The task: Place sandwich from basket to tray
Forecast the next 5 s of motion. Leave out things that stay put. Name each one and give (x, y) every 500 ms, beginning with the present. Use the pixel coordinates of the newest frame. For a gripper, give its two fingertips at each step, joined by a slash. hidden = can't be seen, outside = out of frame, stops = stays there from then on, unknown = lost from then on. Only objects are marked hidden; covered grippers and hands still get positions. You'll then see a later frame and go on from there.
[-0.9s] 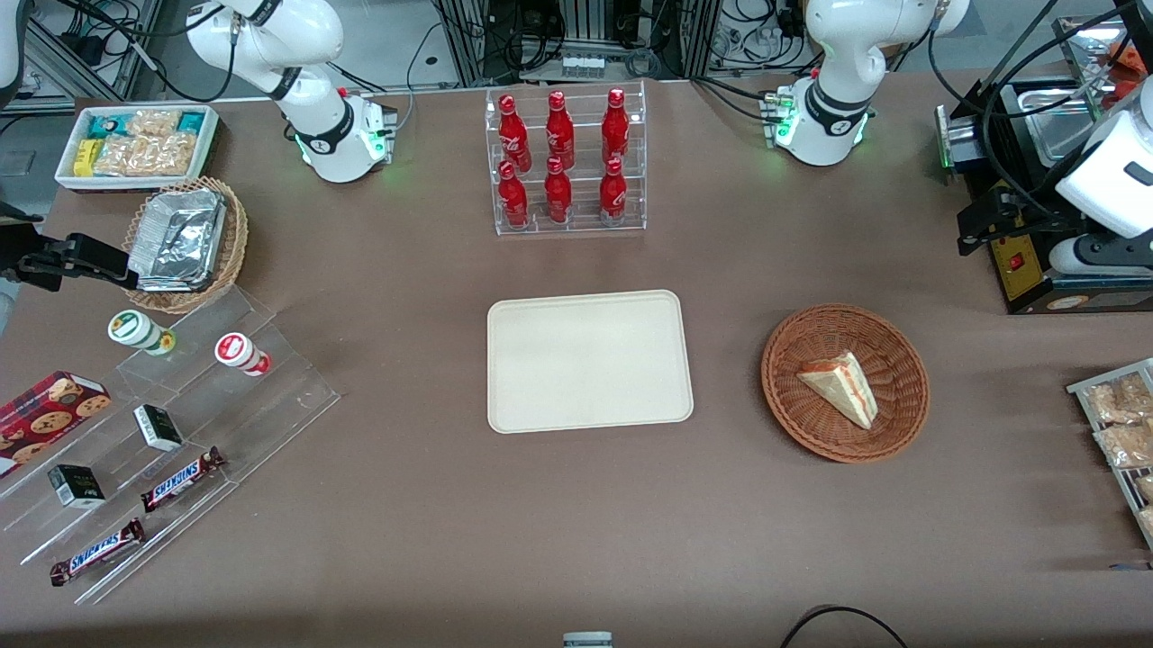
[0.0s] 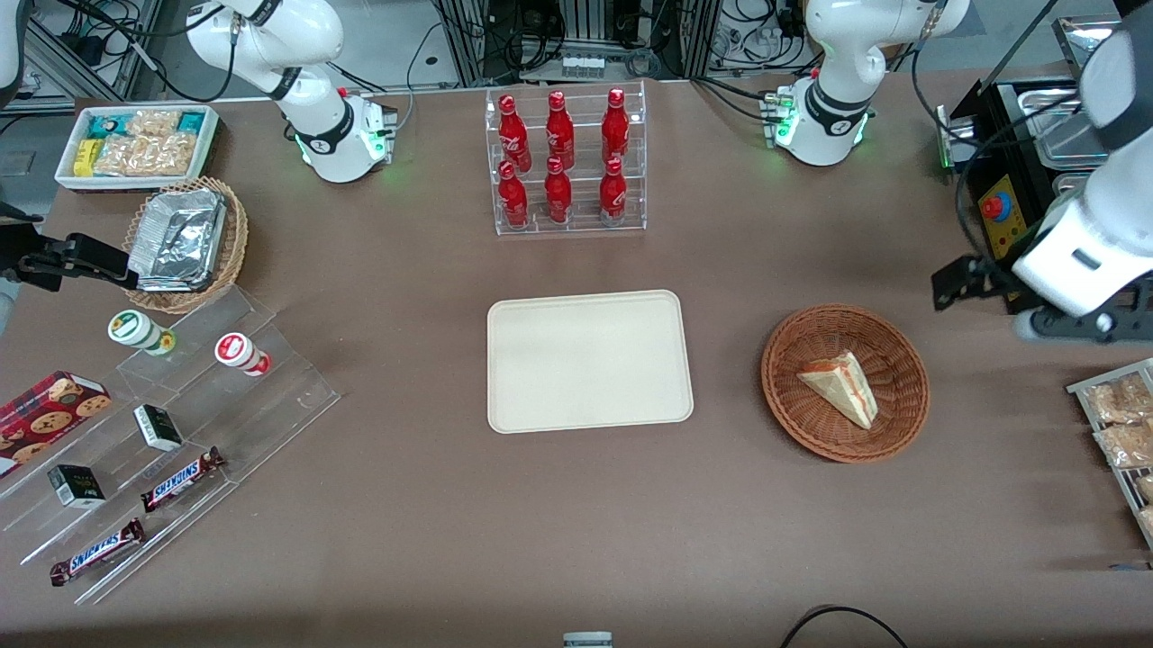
triangular sandwich: (841, 387) (841, 387) (841, 387) (841, 387) (841, 387) (807, 380) (754, 369) (700, 358) (623, 354) (594, 355) (591, 356)
gripper: (939, 303)/(1015, 305) (888, 364)/(951, 364) (852, 385)/(898, 367) (837, 384)/(874, 360) (830, 385)/(862, 362) (843, 387)/(856, 378) (845, 355)/(854, 350) (690, 334)/(701, 332) (602, 329)/(612, 328) (584, 344)/(593, 344) (569, 342)/(597, 342)

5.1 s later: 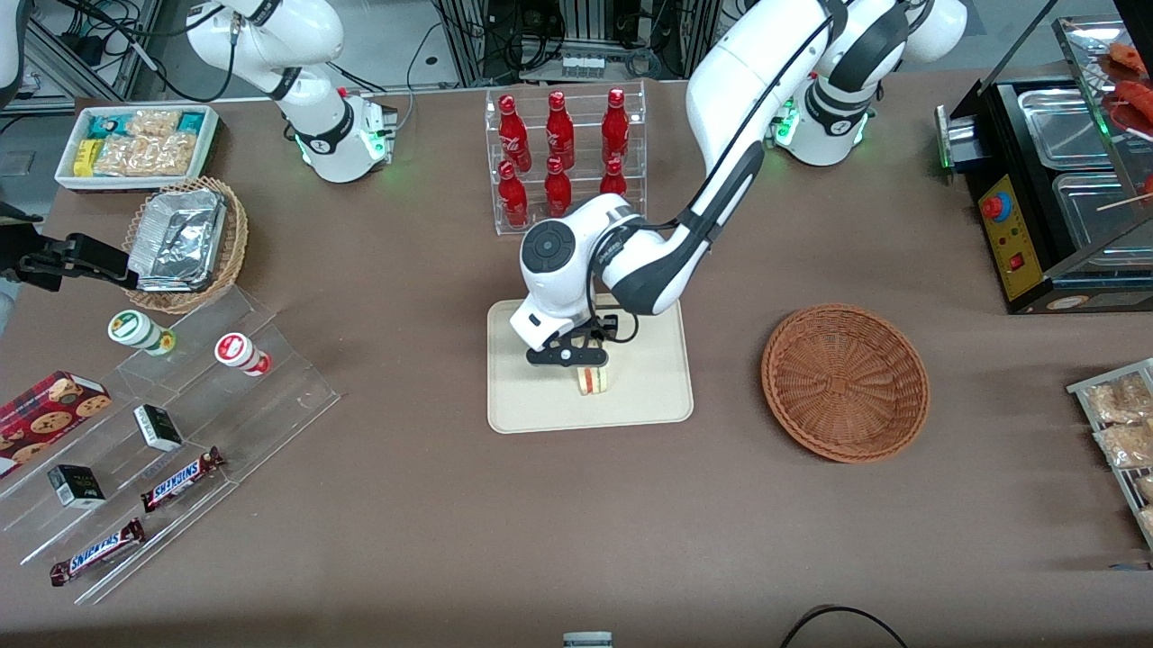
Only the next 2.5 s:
gripper: (565, 343)/(599, 343) (589, 333)/(646, 327) (712, 314)/(780, 301) (836, 273)/(912, 268) (939, 254)/(1020, 256) (967, 258)/(1046, 264)

